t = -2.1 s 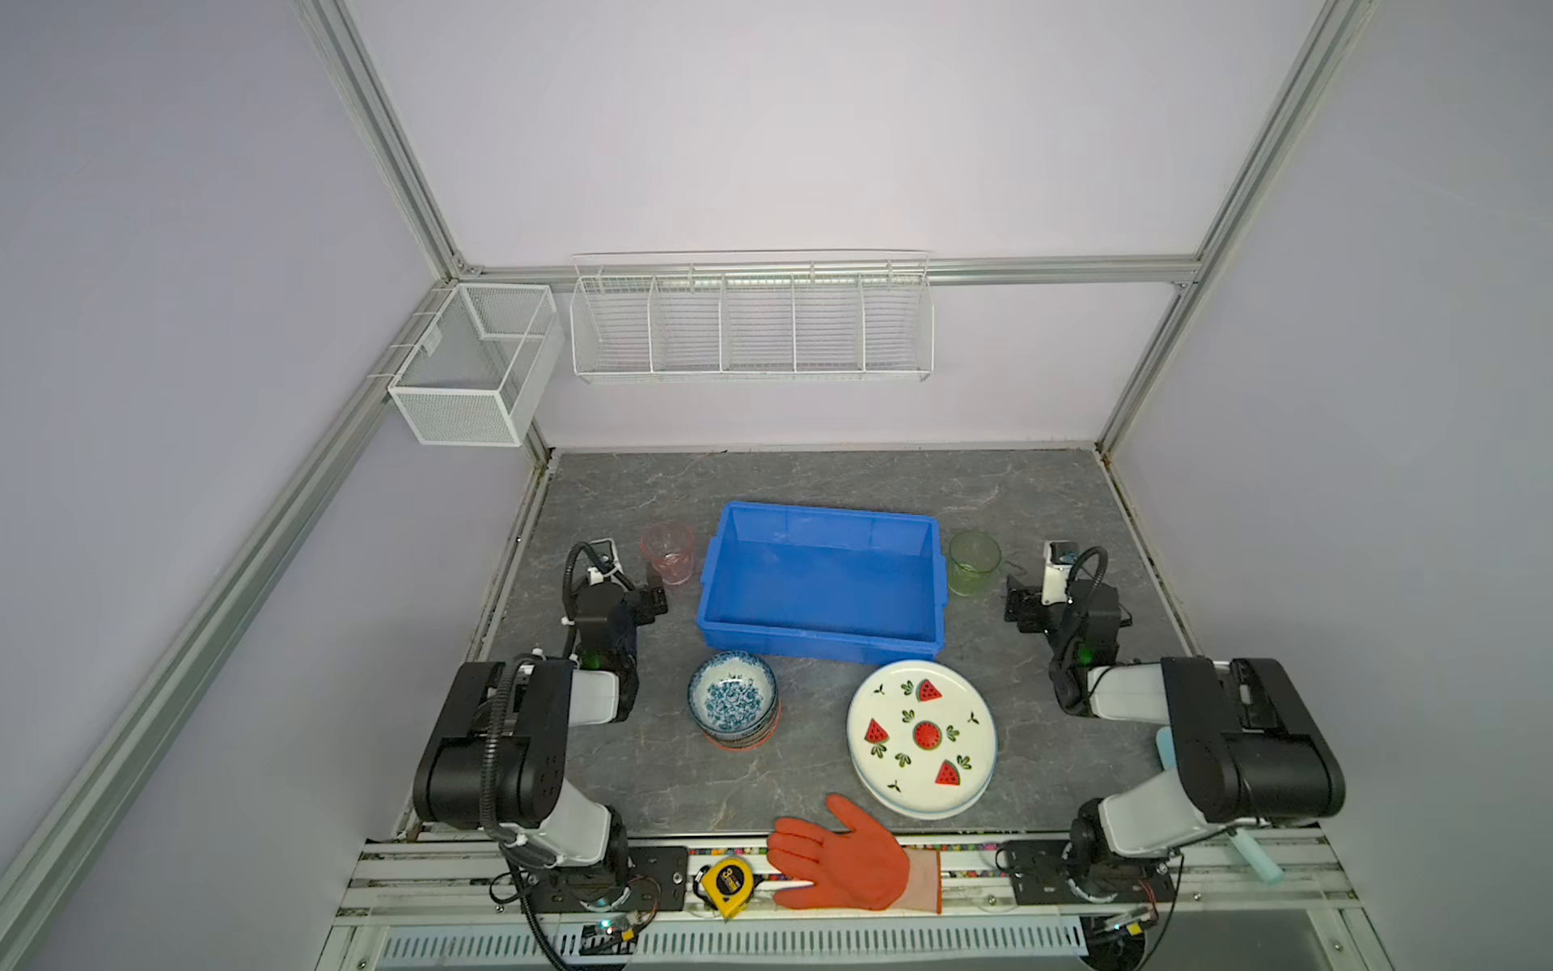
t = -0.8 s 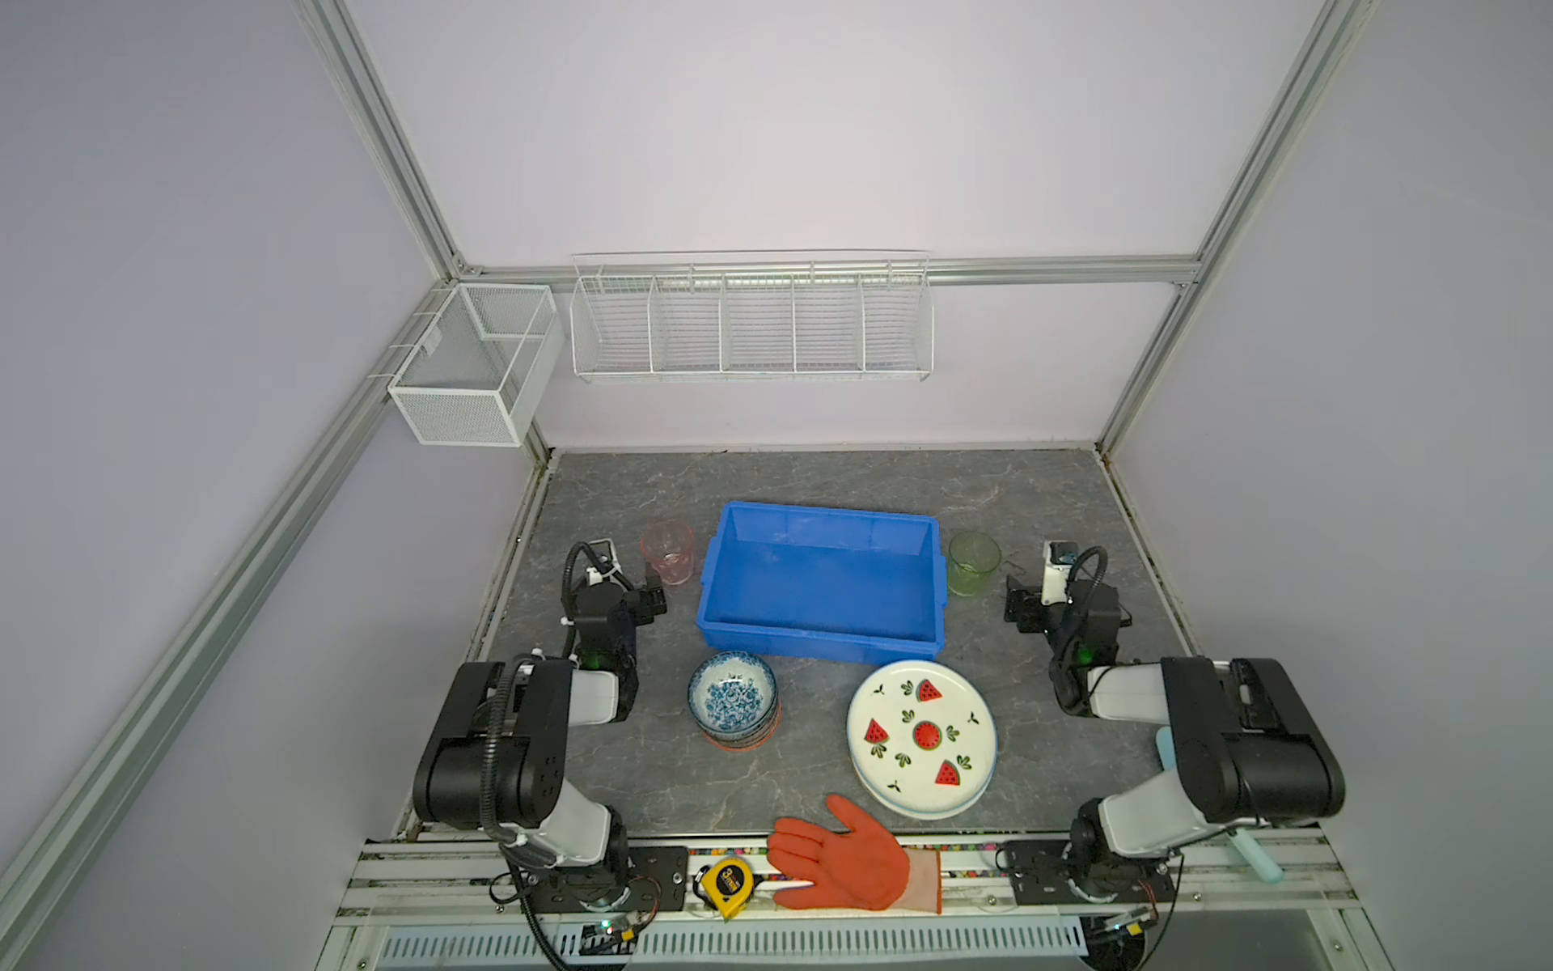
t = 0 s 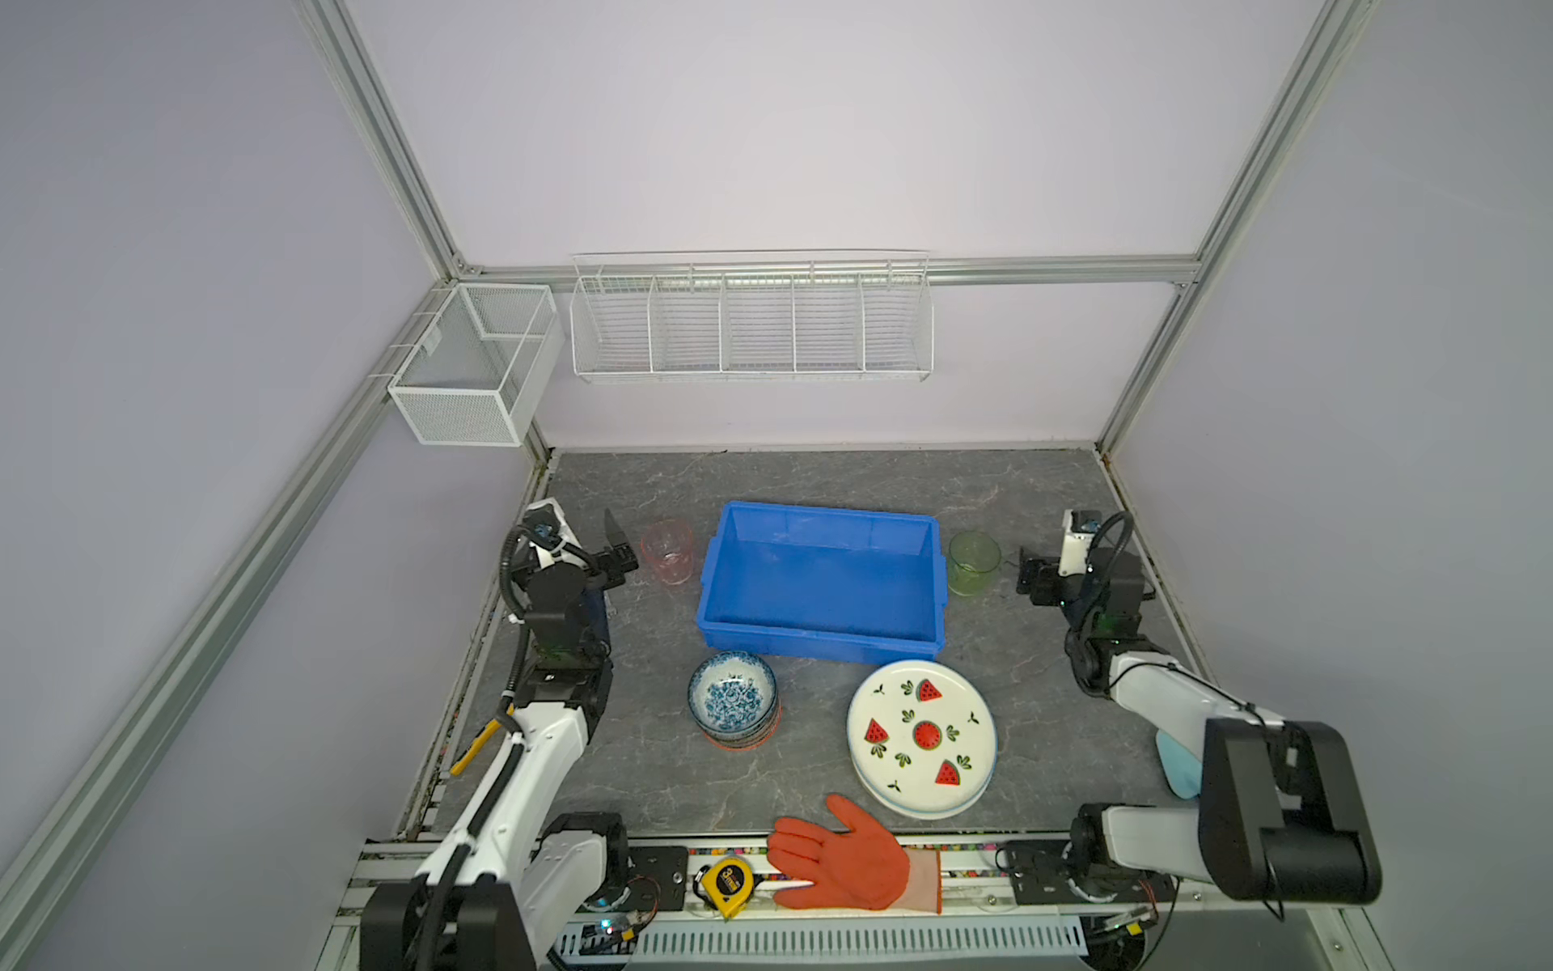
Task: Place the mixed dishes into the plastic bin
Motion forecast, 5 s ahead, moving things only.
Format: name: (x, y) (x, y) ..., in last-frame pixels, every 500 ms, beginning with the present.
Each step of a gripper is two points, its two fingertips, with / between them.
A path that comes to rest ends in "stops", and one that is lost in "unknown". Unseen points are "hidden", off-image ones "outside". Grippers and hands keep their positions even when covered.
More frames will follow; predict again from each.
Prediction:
robot's left gripper: (538, 537)/(607, 516) (522, 554)/(592, 523) (605, 577)/(660, 549) (686, 591)/(739, 571) (800, 614)/(866, 609) (837, 628)/(906, 620) (834, 650)/(901, 639) (836, 681)/(901, 671) (846, 712)/(911, 703) stops
robot's right gripper: (1021, 551)/(1074, 554) (1020, 536)/(1069, 546) (1001, 592)/(1042, 598) (984, 617)/(1021, 624) (986, 632)/(1025, 641) (988, 646)/(1031, 662) (977, 677)/(1026, 699) (979, 694)/(1031, 719) (961, 708)/(1013, 729) stops

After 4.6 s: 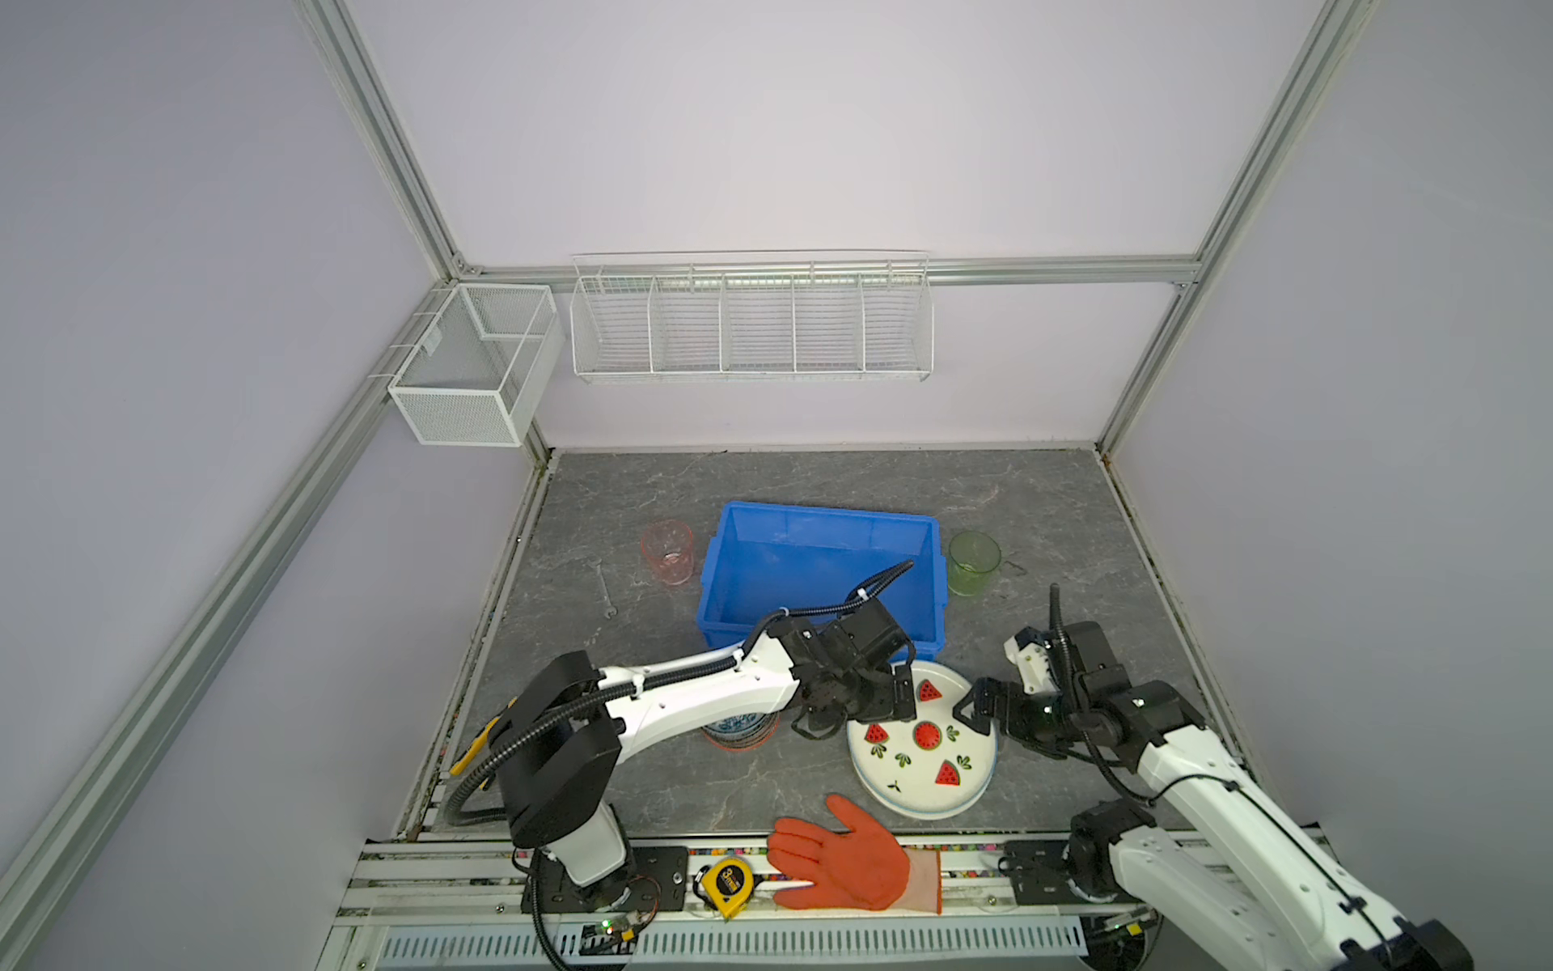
robot's left gripper: (846, 715)/(911, 708) (844, 722)/(909, 715) (850, 725)/(914, 717) (858, 731)/(922, 722) (858, 733)/(922, 723) (858, 733)/(922, 723) (860, 733)/(923, 724) (860, 734)/(923, 724) (867, 737)/(930, 726) (872, 736)/(934, 723) (885, 735)/(948, 722)
robot's right gripper: (955, 713)/(1007, 732) (953, 713)/(1005, 731) (952, 715)/(1004, 732) (951, 715)/(1003, 732) (952, 717)/(999, 736) (957, 719)/(998, 735) (965, 715)/(1001, 729) (974, 715)/(1000, 726) (969, 713)/(987, 723) (979, 717)/(991, 723) (988, 726)/(994, 729)

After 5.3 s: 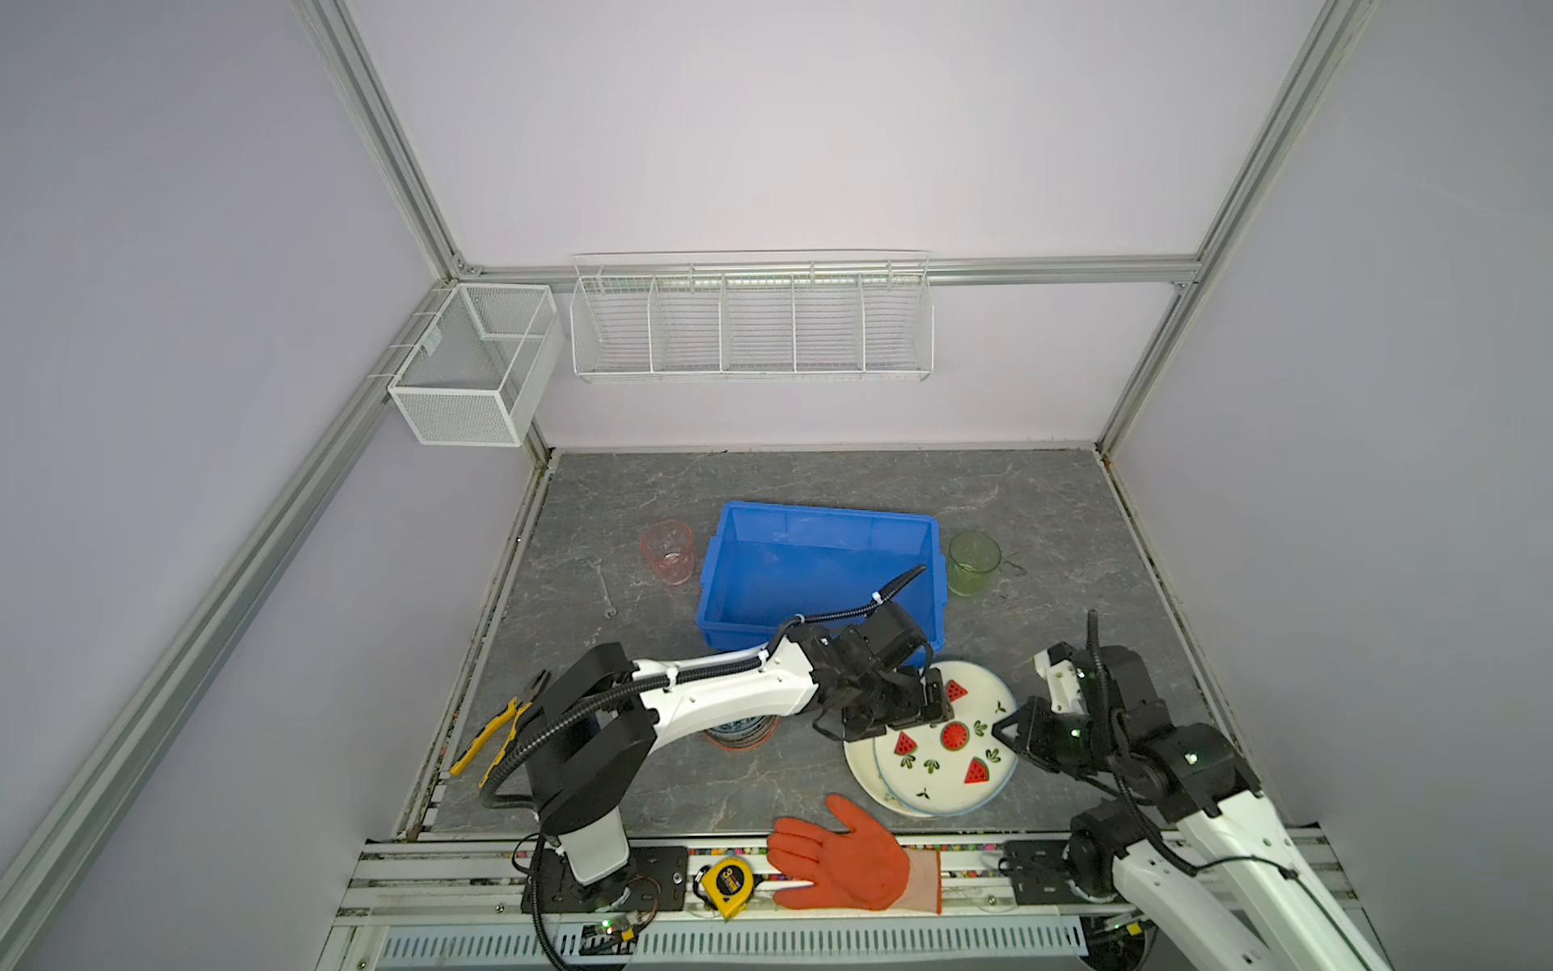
white watermelon-pattern plate: (946, 738) (961, 733) (959, 721) (938, 684) (921, 646) (909, 617) (900, 601) (894, 596) (888, 592) (886, 590) (869, 588)
robot's left gripper: (888, 731)/(950, 717) (882, 715)/(946, 701) (846, 684)/(904, 665) (800, 654)/(851, 631) (812, 655)/(855, 631) (830, 648)/(860, 623) (840, 634)/(856, 615) (839, 617)/(849, 600) (838, 601)/(841, 595) (835, 597)/(837, 594) (822, 595)/(824, 591)
robot's right gripper: (994, 731)/(999, 734) (1012, 728)/(1018, 731) (1009, 709)/(1016, 712) (989, 672)/(995, 675) (972, 635)/(976, 638) (957, 607)/(961, 610) (950, 593)/(953, 595) (945, 590)/(948, 593) (938, 587)/(941, 590) stops

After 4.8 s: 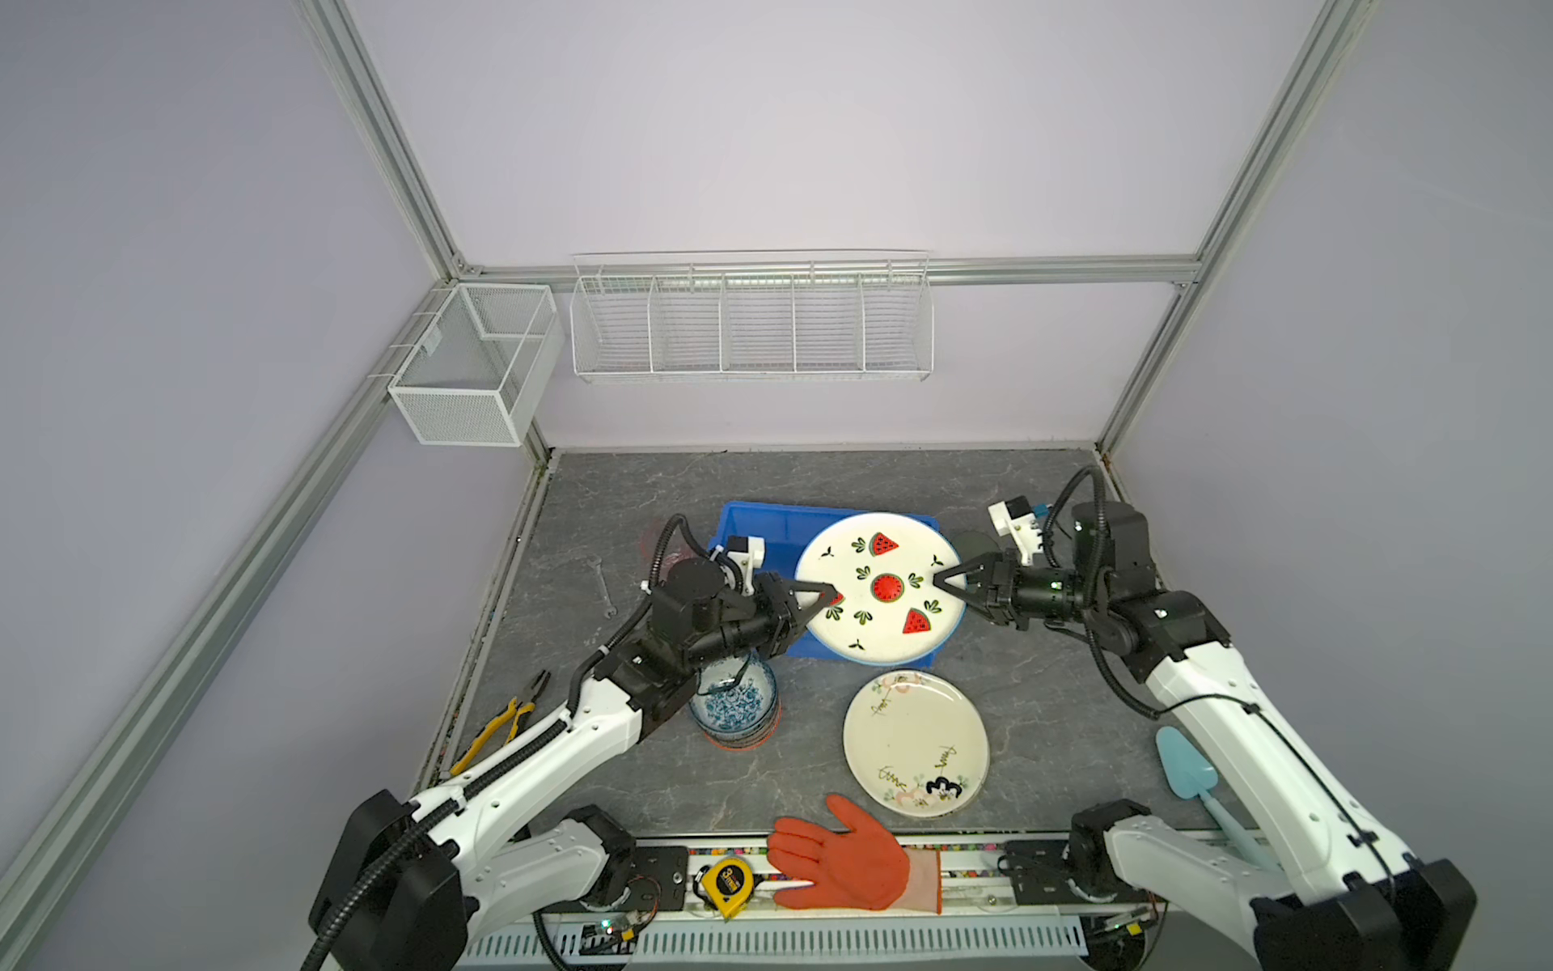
white watermelon-pattern plate: (881, 587) (850, 589) (842, 577) (839, 569) (837, 570) (855, 582) (859, 583) stops
robot's left gripper: (830, 596)/(832, 592) (805, 602)/(808, 597) (792, 561)/(795, 557) (796, 555)/(799, 552) (799, 567)/(803, 564) (819, 576)/(823, 573) (821, 577)/(825, 574) (824, 584)/(834, 577) (818, 596)/(839, 583) (807, 601)/(840, 584) (799, 592)/(846, 574)
robot's right gripper: (933, 580)/(939, 588) (931, 579)/(945, 593) (940, 584)/(966, 604) (949, 595)/(981, 614) (954, 604)/(987, 621) (956, 607)/(990, 623) (955, 609)/(988, 625) (954, 612)/(988, 629) (954, 616)/(988, 632) (954, 617)/(988, 633) (967, 631)/(1010, 649)

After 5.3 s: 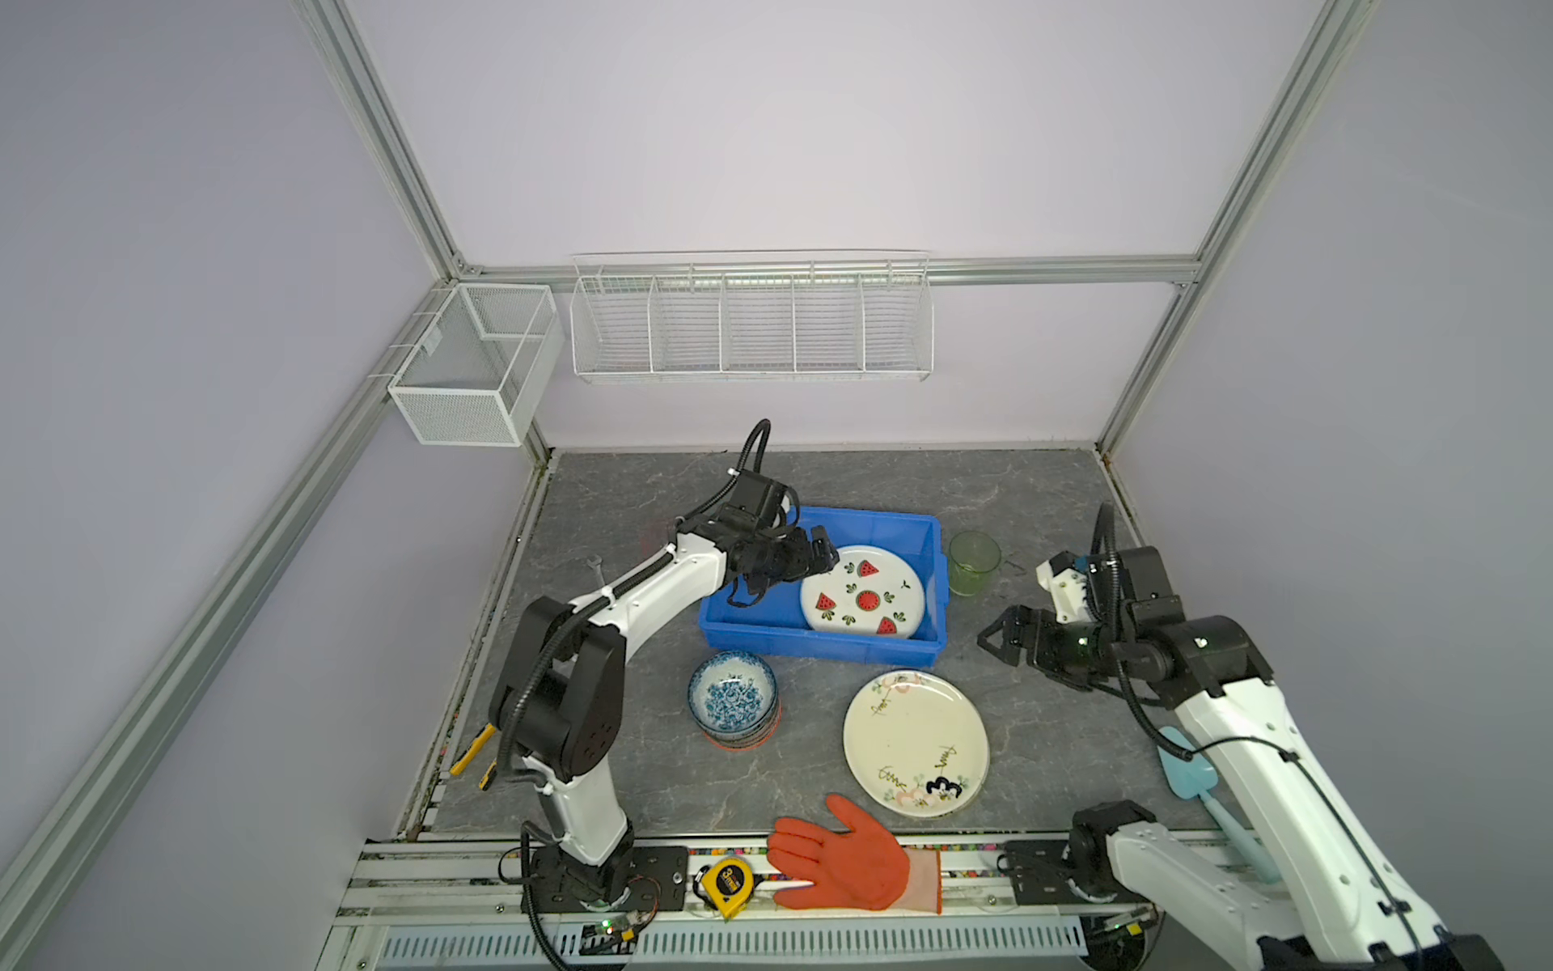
robot's left gripper: (786, 575)/(837, 560) (750, 564)/(810, 549) (784, 681)/(847, 672) (814, 717)/(874, 708) (841, 736)/(900, 729) (842, 738)/(901, 731) (858, 733)/(916, 726) stops
robot's right gripper: (980, 641)/(1028, 659) (969, 688)/(1020, 708) (959, 719)/(1008, 742) stops

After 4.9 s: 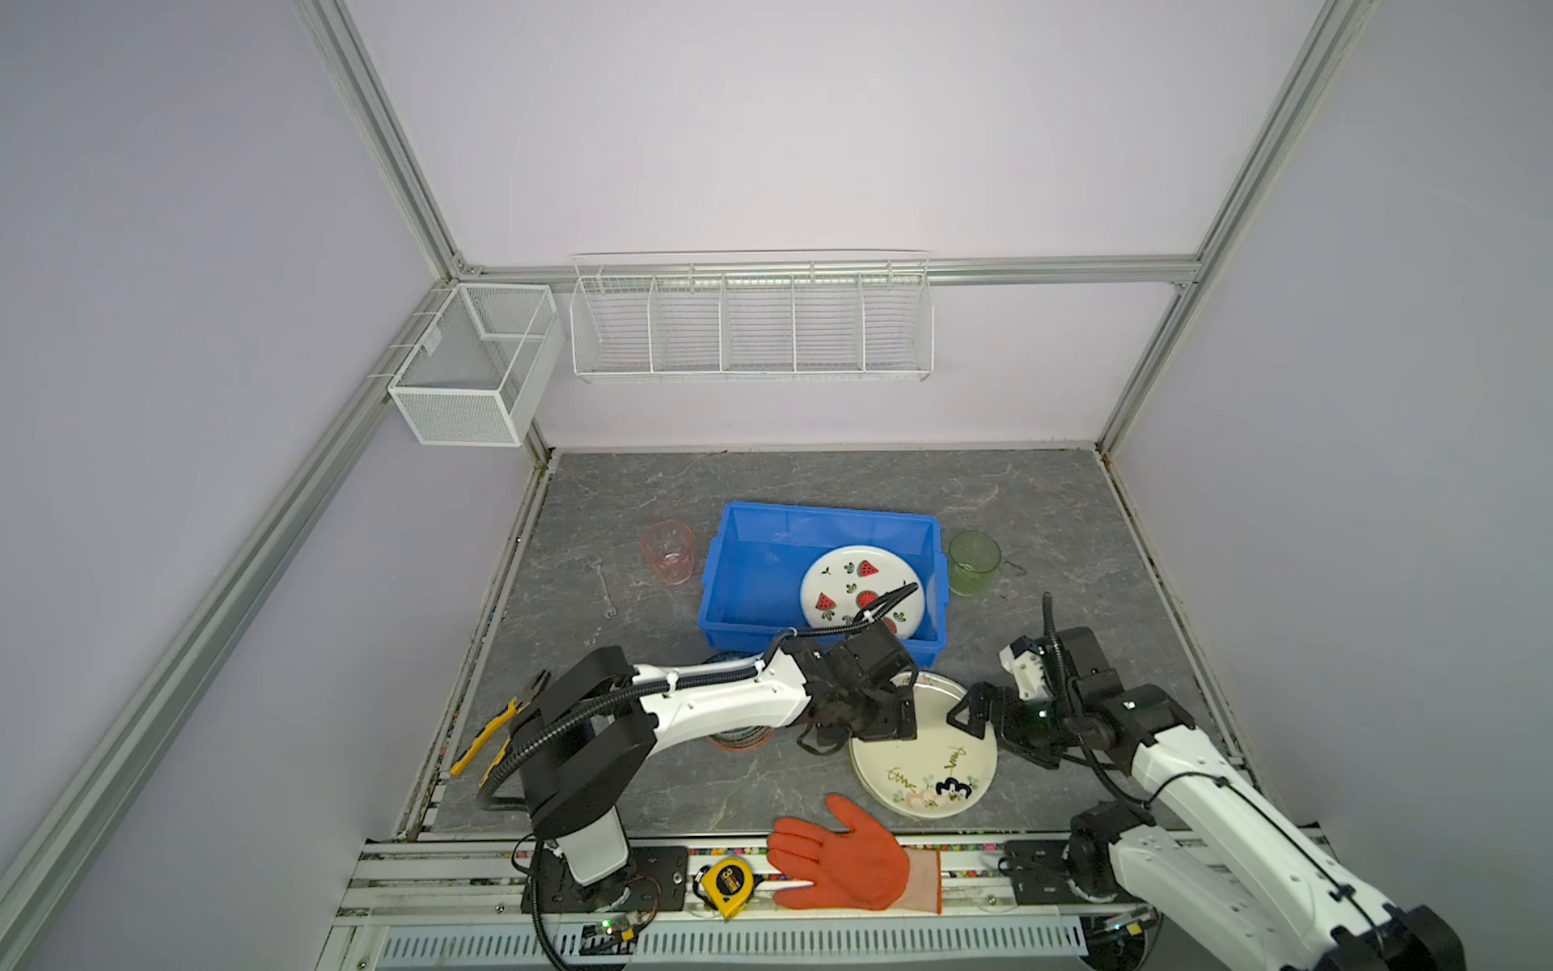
cream floral plate: (925, 743) (928, 743) (931, 743) (933, 739) (934, 732) (935, 728) (937, 729) (937, 731) (939, 732) (938, 720) (937, 709)
robot's left gripper: (855, 733)/(914, 728) (859, 732)/(919, 728) (862, 735)/(921, 730) (866, 736)/(925, 729) (868, 737)/(927, 730) (870, 738)/(928, 729) (872, 738)/(929, 730) (872, 739)/(929, 729) (874, 738)/(931, 727) (862, 716)/(919, 697) (850, 686)/(899, 661)
robot's right gripper: (948, 720)/(999, 742) (948, 720)/(998, 742) (948, 720)/(998, 742) (957, 719)/(1002, 740) (961, 702)/(1003, 722) (952, 694)/(982, 711) (967, 706)/(985, 717) (979, 716)/(986, 721) (987, 724)/(991, 726) (988, 711)/(992, 713) (990, 696)/(994, 698)

